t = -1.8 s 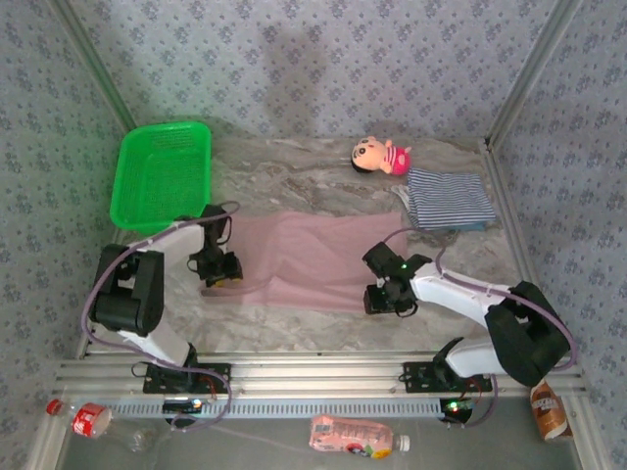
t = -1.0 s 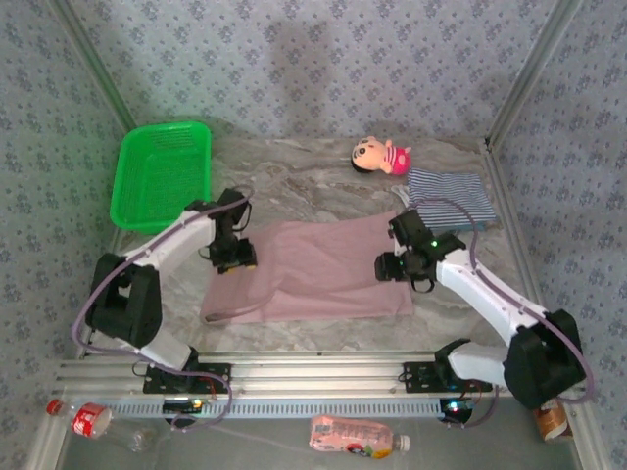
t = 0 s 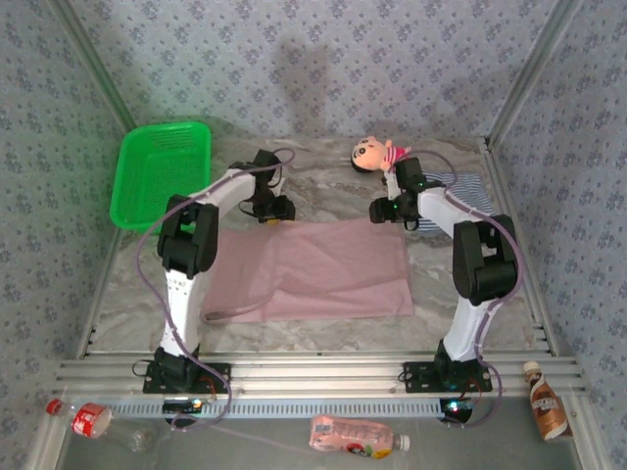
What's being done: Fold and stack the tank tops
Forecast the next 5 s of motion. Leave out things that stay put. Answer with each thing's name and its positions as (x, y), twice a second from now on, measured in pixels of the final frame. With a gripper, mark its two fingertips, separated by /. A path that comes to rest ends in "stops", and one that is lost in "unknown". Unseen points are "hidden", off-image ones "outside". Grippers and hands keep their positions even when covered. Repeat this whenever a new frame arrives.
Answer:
robot's left gripper: (277, 222)/(290, 221) (273, 219)/(286, 219) (268, 213)/(281, 213) (276, 218)/(288, 218) (283, 221)/(288, 222) (284, 220)/(285, 220) (284, 218)/(284, 218) (283, 231)/(283, 231) (280, 249)/(282, 250) (277, 264)/(283, 264) (263, 232)/(275, 232)
robot's right gripper: (375, 216)/(394, 215) (376, 215)/(395, 213) (382, 218)/(399, 217) (385, 217)/(397, 217) (388, 217)/(396, 217) (388, 216)/(389, 216) (386, 217)/(387, 217) (396, 230)/(397, 230) (402, 250)/(404, 249) (404, 267)/(410, 265) (386, 244)/(397, 237)

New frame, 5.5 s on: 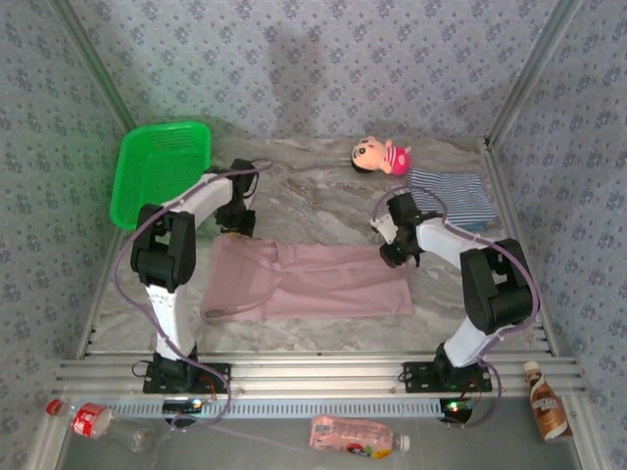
robot's left gripper: (235, 234)/(245, 236) (221, 235)/(229, 237) (222, 224)/(235, 226) (216, 235)/(227, 237) (214, 240)/(216, 241) (217, 257)/(218, 258) (217, 235)/(217, 235) (217, 234)/(217, 234) (215, 241)/(215, 241) (219, 249)/(219, 249) (214, 253)/(215, 253)
robot's right gripper: (389, 258)/(398, 252) (394, 266)/(402, 259) (393, 266)/(402, 260) (393, 266)/(401, 260) (394, 267)/(402, 260) (394, 267)/(402, 261) (395, 267)/(403, 261) (395, 267)/(403, 261) (395, 267)/(403, 261) (398, 267)/(406, 261) (400, 267)/(409, 261)

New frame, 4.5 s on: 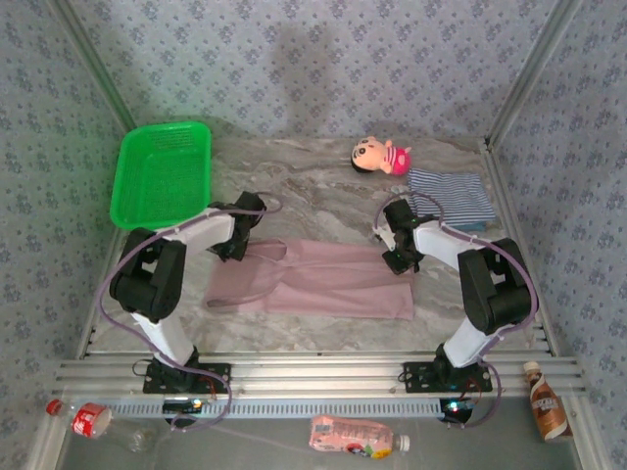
robot's left gripper: (219, 250)/(219, 250) (214, 253)/(215, 253) (211, 246)/(223, 252) (213, 254)/(233, 257) (244, 265)/(253, 264) (261, 237)/(268, 238) (280, 210)/(288, 211) (297, 205)/(308, 207) (259, 190)/(275, 192) (243, 205)/(259, 204) (251, 196)/(266, 194)
robot's right gripper: (398, 267)/(406, 261) (400, 267)/(409, 261) (406, 274)/(418, 264) (380, 276)/(390, 262) (381, 279)/(386, 271) (380, 304)/(384, 295) (355, 333)/(357, 321) (339, 343)/(340, 329) (339, 312)/(343, 295) (342, 306)/(347, 289) (343, 306)/(349, 289)

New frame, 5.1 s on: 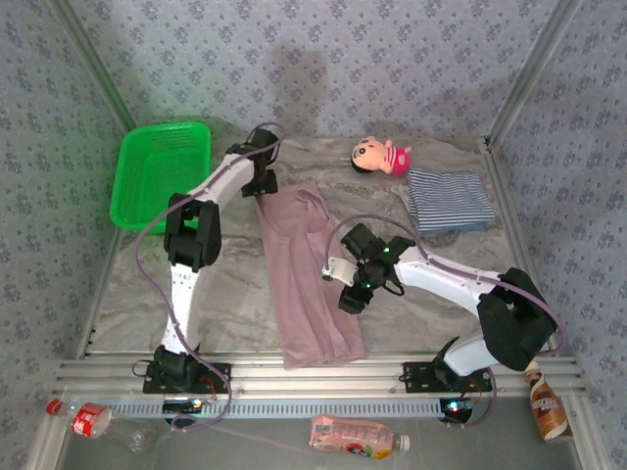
pink tank top: (308, 275) (308, 275) (308, 273) (307, 270) (308, 269) (307, 269) (307, 269) (307, 269) (306, 267) (303, 256) (299, 236)
robot's left gripper: (252, 193)/(268, 191) (260, 193)/(275, 190) (267, 190)/(281, 188) (268, 185)/(284, 184) (266, 192)/(284, 191) (252, 290)/(271, 286) (264, 335)/(283, 329) (274, 346)/(289, 341) (280, 345)/(282, 345) (279, 311)/(279, 311) (271, 260)/(272, 260)
robot's right gripper: (343, 306)/(349, 289) (344, 305)/(350, 289) (344, 309)/(349, 294) (335, 330)/(335, 309) (345, 350)/(340, 326) (345, 346)/(339, 323) (347, 341)/(341, 318) (352, 348)/(347, 327) (344, 338)/(343, 334) (337, 317)/(337, 315) (329, 266)/(329, 264)

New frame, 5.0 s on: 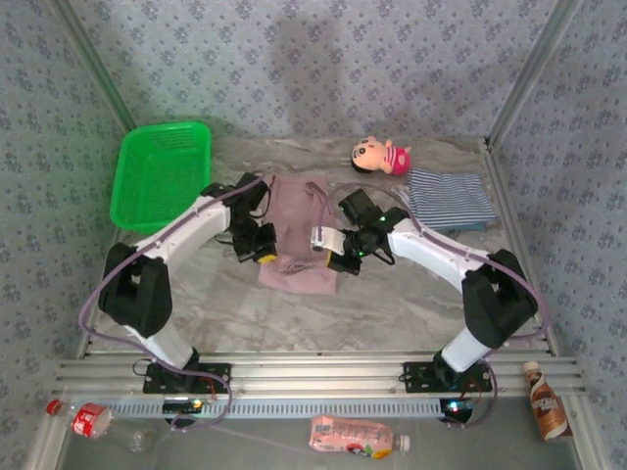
pink tank top: (299, 236) (295, 230) (296, 229) (296, 228) (296, 228) (295, 226) (294, 225) (294, 226) (295, 229) (290, 242) (277, 272)
robot's left gripper: (271, 260)/(271, 259) (265, 240)/(267, 239) (263, 230)/(267, 228) (247, 217)/(258, 212) (273, 238)/(282, 235) (263, 229)/(274, 224) (251, 262)/(266, 256) (253, 275)/(268, 269) (258, 272)/(259, 272) (243, 275)/(243, 275) (225, 280)/(225, 280)
robot's right gripper: (329, 266)/(329, 264) (324, 248)/(325, 246) (323, 237)/(324, 231) (328, 217)/(333, 207) (320, 235)/(325, 223) (327, 230)/(333, 217) (320, 275)/(323, 254) (317, 282)/(318, 266) (313, 276)/(313, 273) (303, 300)/(303, 299) (289, 324)/(288, 322)

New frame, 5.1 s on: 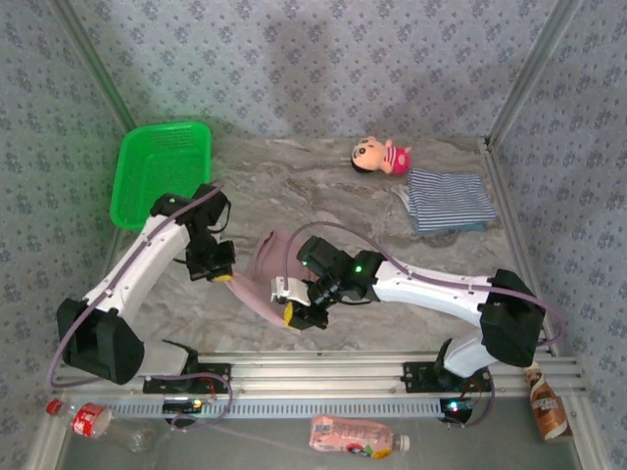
pink tank top: (274, 278) (272, 267) (276, 259) (280, 251) (283, 244) (281, 243) (290, 250) (304, 261) (308, 264) stops
robot's left gripper: (225, 278)/(225, 278) (242, 238)/(242, 238) (262, 217)/(262, 217) (257, 206)/(269, 203) (245, 218)/(260, 215) (242, 234)/(257, 232) (251, 249)/(266, 246) (268, 274)/(282, 267) (268, 274)/(283, 267) (268, 274)/(282, 267) (269, 258)/(286, 250)
robot's right gripper: (287, 325)/(287, 323) (292, 279)/(292, 278) (311, 259)/(311, 257) (318, 241)/(322, 235) (310, 237)/(317, 227) (292, 273)/(299, 264) (317, 262)/(324, 253) (345, 264)/(363, 265) (332, 270)/(349, 271) (330, 271)/(336, 271) (356, 253)/(358, 252)

